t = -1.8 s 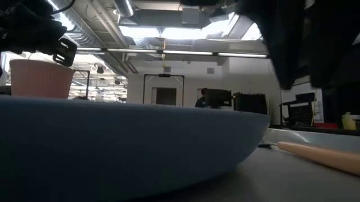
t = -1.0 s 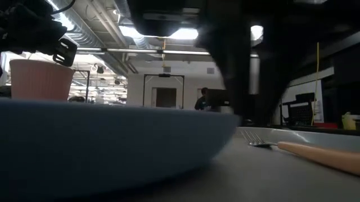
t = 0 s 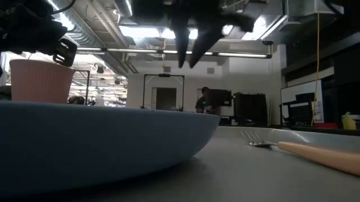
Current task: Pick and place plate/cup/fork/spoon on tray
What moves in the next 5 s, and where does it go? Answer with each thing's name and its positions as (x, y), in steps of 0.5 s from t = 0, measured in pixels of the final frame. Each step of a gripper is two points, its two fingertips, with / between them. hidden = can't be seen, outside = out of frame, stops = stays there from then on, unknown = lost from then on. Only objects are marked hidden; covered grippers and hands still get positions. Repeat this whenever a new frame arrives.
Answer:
metal spoon: hidden hidden hidden hidden hidden hidden hidden hidden (232, 90) (172, 49) (199, 33)
robot's right gripper: (182, 63)/(191, 64) (194, 82)/(199, 81) (266, 100)/(272, 97) (285, 121)/(294, 121) (291, 130)/(299, 130) (291, 137)/(299, 137) (293, 139)/(294, 139) (280, 133)/(280, 133) (231, 91)/(231, 91) (173, 45)/(173, 45) (181, 5)/(181, 5)

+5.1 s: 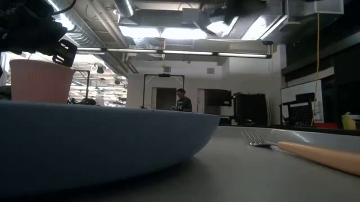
metal spoon: (207, 31) (259, 112) (275, 136) (275, 138) (273, 138) (273, 138) (273, 137) (273, 142) (273, 152) (273, 157) (273, 157)
robot's right gripper: (212, 17)/(212, 17) (262, 104)/(262, 104) (259, 131)/(262, 131) (252, 130)/(255, 131) (241, 128)/(245, 130) (245, 128)/(248, 129) (252, 129)/(257, 130) (251, 136)/(256, 137) (237, 135)/(254, 139) (194, 41)/(205, 49) (179, 24)/(185, 31)

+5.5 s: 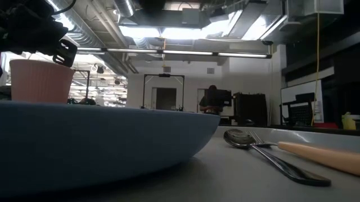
robot's left gripper: (66, 29)/(63, 27) (66, 29)/(63, 27) (68, 30)/(65, 28) (70, 31)/(68, 29) (70, 31)/(68, 29) (70, 31)/(68, 29) (70, 31)/(68, 29) (70, 31)/(68, 29) (74, 36)/(72, 34) (76, 38)/(74, 36) (76, 38)/(74, 36)
robot's right gripper: outside (187, 14)/(180, 23) (254, 74)/(250, 76) (272, 78)/(268, 81) (274, 70)/(272, 74) (296, 63)/(289, 69) (297, 67)/(290, 71) (297, 68)/(290, 71) (298, 68)/(290, 72) (298, 56)/(291, 61) (301, 39)/(293, 44)

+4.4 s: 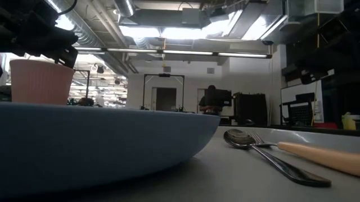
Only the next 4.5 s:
robot's right gripper: (298, 59)/(290, 64) (300, 41)/(293, 46) (301, 38)/(293, 43) stops

